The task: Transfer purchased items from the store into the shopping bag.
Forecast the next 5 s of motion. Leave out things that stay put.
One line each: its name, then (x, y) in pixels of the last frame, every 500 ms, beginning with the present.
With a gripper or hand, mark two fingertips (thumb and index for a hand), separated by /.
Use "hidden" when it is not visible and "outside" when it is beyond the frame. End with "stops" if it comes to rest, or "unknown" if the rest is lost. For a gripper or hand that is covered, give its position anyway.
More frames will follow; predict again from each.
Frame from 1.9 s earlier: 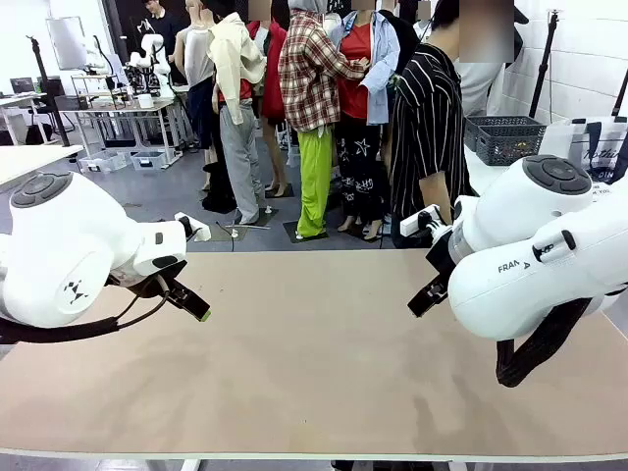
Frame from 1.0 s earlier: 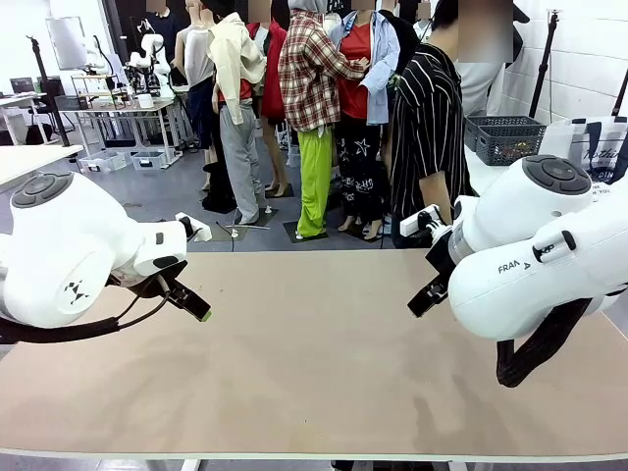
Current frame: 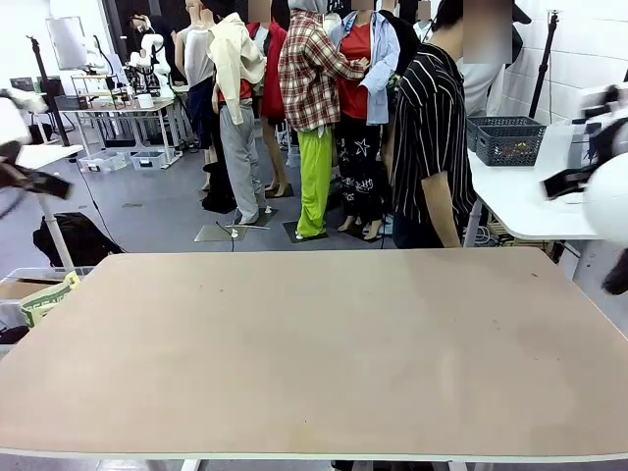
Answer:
translucent shopping bag with navy handles: (591, 162) (591, 162) (591, 162) (591, 162) (591, 162) (587, 160) (539, 125) (452, 132) (383, 146) (329, 156) (303, 190)
hand on the left: outside outside outside (493, 157)/(499, 166) (578, 112)/(584, 116) (600, 117)/(616, 117) (533, 89)/(549, 85) (430, 98)/(444, 93) (360, 105)/(367, 100) (314, 103)/(312, 97) (295, 121)/(294, 119)
hand on the right: outside outside outside outside outside outside outside (437, 234)/(440, 241) (430, 241)/(433, 249) (419, 252)/(423, 262) outside
robot's left gripper: (72, 195)/(21, 181) outside outside outside stops
robot's right gripper: (596, 187)/(543, 197) outside stops

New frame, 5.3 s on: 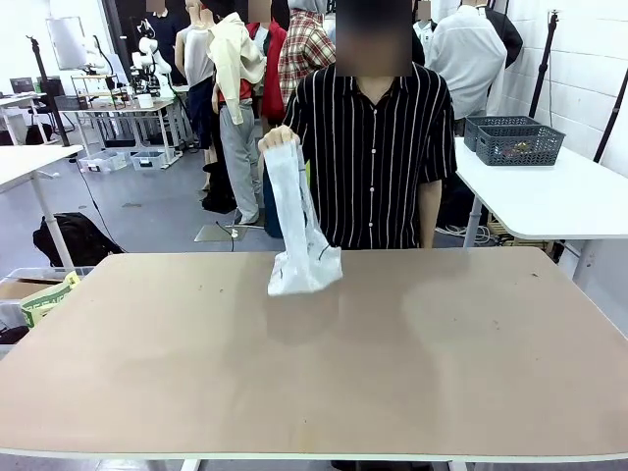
translucent shopping bag with navy handles: (299, 221) (304, 260) (306, 273) stops
hand on the left: (294, 140)/(298, 142) (294, 171)/(289, 187) (288, 191)/(279, 213) outside outside outside outside outside outside outside outside
hand on the right: outside outside outside outside outside outside outside (396, 249)/(401, 258) (391, 239)/(395, 247) outside outside
robot's left gripper: outside outside outside outside outside (97, 190)/(48, 188) (96, 190)/(47, 188) (188, 171)/(148, 173) (260, 162)/(227, 165) (266, 170)/(233, 172) (305, 190)/(273, 192)
robot's right gripper: outside outside outside outside outside (600, 169)/(543, 170) (572, 164)/(517, 167) (486, 163)/(436, 168) (405, 173)/(359, 171) (393, 176)/(347, 174) (353, 193)/(306, 192)

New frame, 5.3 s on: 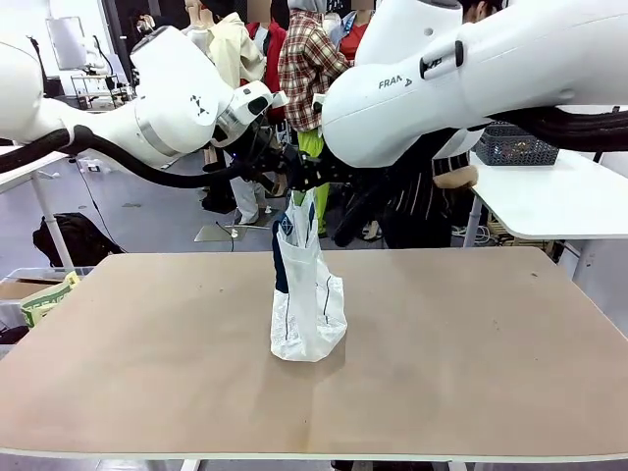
translucent shopping bag with navy handles: (306, 272) (306, 272) (306, 272) (306, 272) (307, 271) (300, 259) (286, 253) (273, 268) (273, 274) stops
dark grey plastic basket: (519, 144) (519, 144) (519, 144) (514, 147) (511, 148) (505, 137) (497, 132) (487, 140) (471, 165) (456, 194) (450, 217)
yellow tape measure: hidden hidden hidden hidden hidden hidden hidden hidden hidden (468, 206) (467, 230)
hand on the left: outside (506, 148)/(517, 152) outside (505, 152)/(517, 160) (509, 155)/(522, 164) (505, 141)/(517, 149) (506, 131)/(518, 136) outside outside outside (395, 198)/(390, 212)
robot's left gripper: (307, 188)/(275, 191) (304, 193)/(273, 196) (303, 205)/(272, 208) (305, 212)/(280, 214) (296, 213)/(287, 213) (278, 208)/(277, 208) (234, 199)/(233, 199) (223, 219)/(222, 219) (220, 229)/(219, 229) stops
robot's right gripper: (345, 204)/(298, 201) (344, 217)/(298, 216) (347, 222)/(302, 221) (334, 226)/(311, 226) (325, 228)/(324, 228) (338, 226)/(337, 226) (357, 224)/(356, 224) (340, 248)/(339, 248) (341, 258)/(340, 258) stops

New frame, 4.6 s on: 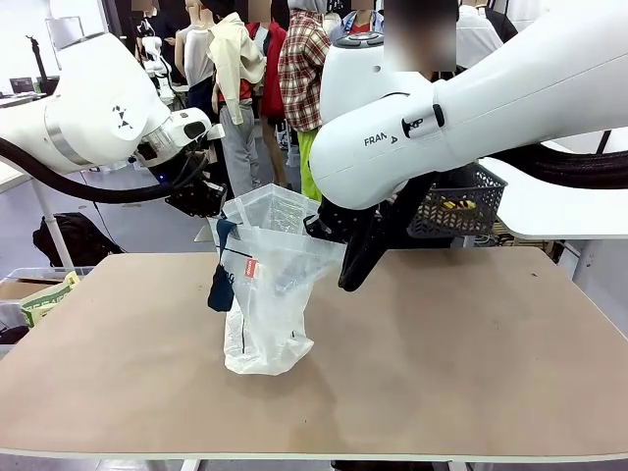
dark grey plastic basket: (452, 200) (449, 225) (440, 266) (439, 279) stops
white marker: hidden (422, 212) (410, 250) (408, 263) (408, 264) (408, 264) (408, 264) (408, 264) (406, 265) hidden hidden
small red item with grey cap: hidden (422, 216) (410, 257) (409, 270) (409, 271) (409, 271) (409, 271) (409, 271) (409, 271) hidden hidden
brown spiral notebook: hidden (435, 242) (421, 284) (418, 297) stops
yellow tape measure: (468, 206) (466, 238) (463, 280) (464, 295) stops
yellow utility knife: hidden (425, 216) (413, 254) (412, 266) stops
hand on the left: outside (393, 207)/(388, 221) (383, 249)/(379, 267) (379, 238)/(377, 281) (378, 243)/(376, 280) (377, 252)/(374, 276) (389, 249)/(392, 263) (404, 245)/(415, 249) (400, 267)/(422, 277) (410, 226)/(421, 230) outside
hand on the right: outside (474, 176)/(493, 198) (460, 213)/(483, 236) (461, 229)/(485, 250) stops
robot's left gripper: (221, 228)/(220, 228) (221, 228)/(220, 228) (221, 228)/(220, 228) (223, 227)/(223, 227) (233, 227)/(232, 227) (225, 236)/(224, 236) stops
robot's right gripper: (340, 258)/(338, 258) (340, 258)/(338, 258) (340, 258)/(338, 258) (340, 256)/(339, 257) (348, 254)/(346, 254) (356, 268)/(354, 268) stops

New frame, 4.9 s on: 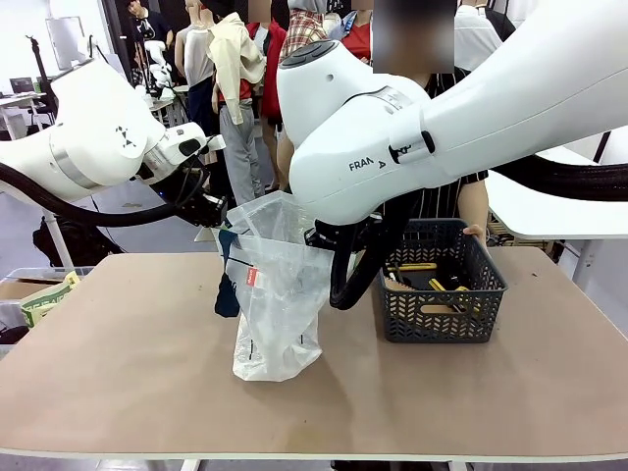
brown spiral notebook: (418, 298) (418, 298) (418, 298) (418, 298) (418, 298) (420, 292) (423, 284) (422, 267) hidden (281, 165) (285, 184)
yellow tape measure: (464, 296) (464, 296) (464, 296) (464, 296) (464, 296) (466, 288) (467, 278) (463, 244) hidden (255, 116) (263, 148)
red and black pen: hidden hidden hidden hidden hidden hidden (463, 240) (453, 212) hidden (269, 90) (269, 109)
hand on the left: outside (298, 217)/(279, 238) outside (423, 290)/(443, 292) (429, 296)/(445, 307) (429, 293)/(443, 302) (429, 287)/(439, 292) (424, 261)/(434, 270) outside (275, 140)/(257, 149) (280, 158)/(263, 175)

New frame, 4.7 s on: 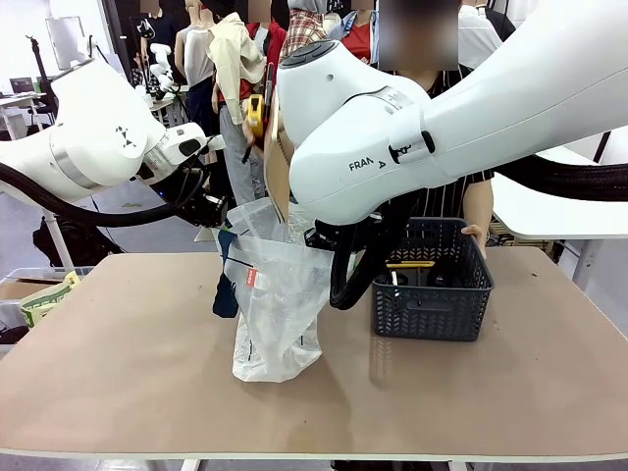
brown spiral notebook: (281, 165) (288, 197) (289, 222) (288, 245) (288, 268) stops
yellow tape measure: (255, 116) (269, 169) hidden hidden hidden hidden hidden hidden hidden hidden hidden
red and black pen: (269, 90) (269, 121) hidden hidden hidden hidden hidden hidden hidden hidden hidden
black tape roll: (394, 281) (394, 281) (394, 281) (394, 281) (394, 281) (394, 281) (394, 281) (396, 267) (373, 239) (316, 195) (270, 160)
hand on the left: (275, 140)/(257, 149) (284, 171)/(267, 192) (315, 200)/(307, 222) (353, 230)/(354, 249) (390, 260)/(401, 275) (403, 287)/(416, 299) (404, 290)/(415, 301) (402, 272)/(414, 283) (379, 247)/(387, 259) (324, 219)/(321, 233) (282, 202)/(265, 216)

